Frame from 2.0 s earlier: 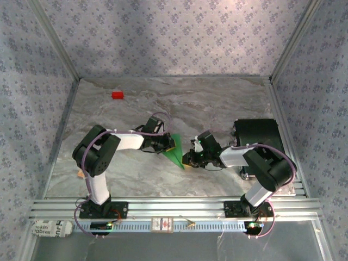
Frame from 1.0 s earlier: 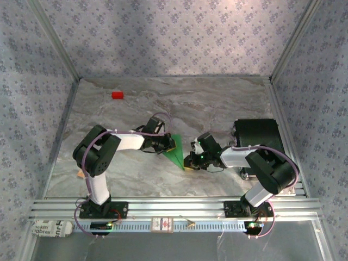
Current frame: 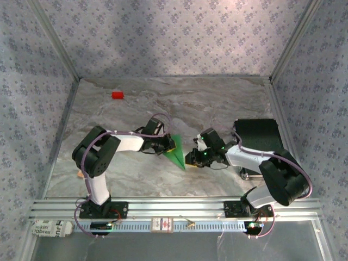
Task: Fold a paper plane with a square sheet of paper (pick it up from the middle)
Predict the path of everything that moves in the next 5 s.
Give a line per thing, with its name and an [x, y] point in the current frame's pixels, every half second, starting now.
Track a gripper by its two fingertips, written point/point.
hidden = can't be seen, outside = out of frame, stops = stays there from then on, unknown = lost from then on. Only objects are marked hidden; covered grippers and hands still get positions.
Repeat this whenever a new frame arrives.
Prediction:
robot's left gripper: [175, 148]/[175, 148] [174, 150]/[174, 150] [174, 150]/[175, 150] [174, 150]/[174, 150] [174, 151]/[174, 150] [174, 151]/[174, 151] [174, 151]/[174, 151] [174, 151]/[174, 151] [171, 153]/[171, 153] [170, 154]/[171, 153] [175, 154]/[175, 154]
robot's right gripper: [185, 163]/[187, 164] [176, 159]/[177, 159] [177, 162]/[177, 162] [178, 164]/[178, 164] [180, 167]/[180, 167] [183, 169]/[183, 169] [185, 172]/[185, 172] [189, 175]/[189, 175] [174, 160]/[174, 160] [176, 163]/[176, 163] [177, 163]/[177, 163]

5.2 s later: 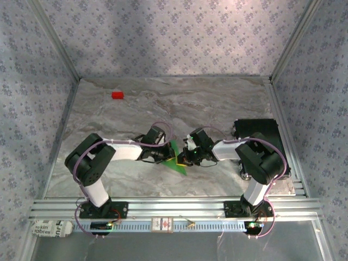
robot's left gripper: [175, 157]/[175, 157] [168, 151]/[168, 151] [162, 145]/[162, 145] [156, 141]/[156, 141] [170, 142]/[171, 142] [172, 152]/[172, 152] stops
robot's right gripper: [177, 163]/[177, 163] [177, 164]/[177, 164] [177, 164]/[177, 164] [177, 164]/[177, 164] [177, 164]/[177, 164] [178, 163]/[178, 163] [171, 159]/[171, 159] [176, 163]/[176, 163] [184, 168]/[184, 169] [186, 166]/[186, 167] [187, 171]/[187, 171]

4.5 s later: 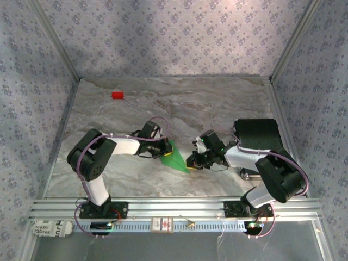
green folded paper: [172, 156] [172, 156] [172, 156] [172, 156] [172, 156] [172, 156] [172, 156] [175, 153] [182, 145] [191, 132] [185, 140]
robot's left gripper: [172, 152]/[172, 152] [173, 152]/[173, 152] [173, 151]/[173, 151] [173, 151]/[173, 151] [172, 151]/[172, 151] [172, 151]/[172, 151] [172, 151]/[172, 151] [169, 151]/[172, 149] [159, 140]/[164, 137] [149, 141]/[155, 137] [145, 142]/[150, 138]
robot's right gripper: [186, 166]/[186, 166] [187, 171]/[187, 171] [190, 170]/[193, 171] [189, 170]/[192, 172] [188, 170]/[191, 172] [186, 167]/[189, 169] [185, 166]/[187, 168] [187, 165]/[188, 166] [194, 155]/[194, 155] [204, 144]/[204, 144] [205, 147]/[205, 146]

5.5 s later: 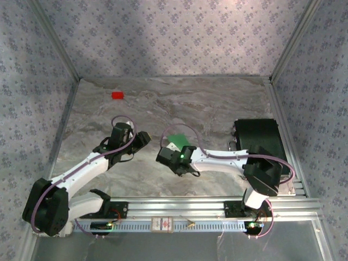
robot's left gripper: [143, 142]/[149, 138] [146, 144]/[150, 140] [148, 144]/[151, 141] [149, 145]/[152, 142] [151, 145]/[153, 144] [161, 147]/[162, 146] [171, 150]/[171, 149] [171, 153]/[171, 153] stops
robot's right gripper: [182, 164]/[184, 161] [187, 154]/[189, 154] [181, 154]/[183, 155] [181, 159]/[183, 159] [174, 159]/[175, 160] [179, 149]/[180, 150] [185, 148]/[187, 150] [186, 150]/[190, 152] [185, 153]/[190, 156] [183, 150]/[186, 153] [182, 148]/[186, 150]

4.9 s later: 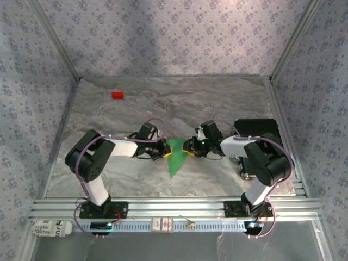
green folded paper: [177, 154] [177, 155] [179, 155] [180, 154] [180, 155] [180, 154] [180, 154] [181, 153] [182, 150] stops
robot's left gripper: [172, 153]/[172, 153] [172, 153]/[172, 153] [171, 151]/[173, 150] [173, 153]/[175, 152] [174, 155]/[174, 155] [174, 155]/[174, 155] [174, 155]/[174, 155] [171, 153]/[175, 151] [171, 160]/[179, 162] [175, 159]/[183, 164] [172, 160]/[178, 164]
robot's right gripper: [182, 149]/[186, 151] [182, 149]/[184, 150] [187, 151]/[187, 151] [186, 151]/[187, 151] [185, 150]/[187, 152] [185, 149]/[188, 152] [186, 149]/[187, 150] [186, 146]/[186, 147] [188, 144]/[188, 144] stops

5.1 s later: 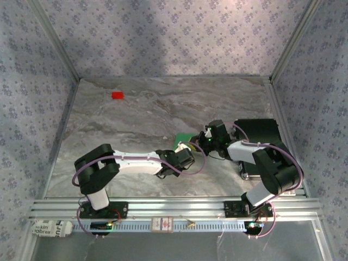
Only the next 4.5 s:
green folded paper: [183, 148] [183, 148] [183, 148] [183, 149] [184, 150] [185, 149] [186, 149] [188, 150] [190, 150] [191, 151]
robot's left gripper: [173, 161]/[178, 164] [173, 160]/[177, 163] [173, 160]/[176, 163] [173, 161]/[175, 162] [174, 162]/[175, 163] [175, 163]/[177, 164] [181, 162]/[181, 162] [184, 163]/[184, 163] [188, 164]/[188, 164] [188, 164]/[188, 164]
robot's right gripper: [188, 143]/[188, 143] [188, 143]/[189, 143] [189, 143]/[189, 143] [189, 143]/[189, 143] [191, 142]/[194, 145] [194, 145]/[197, 148] [194, 146]/[197, 149] [194, 149]/[197, 151] [192, 149]/[194, 150] [189, 151]/[190, 152]

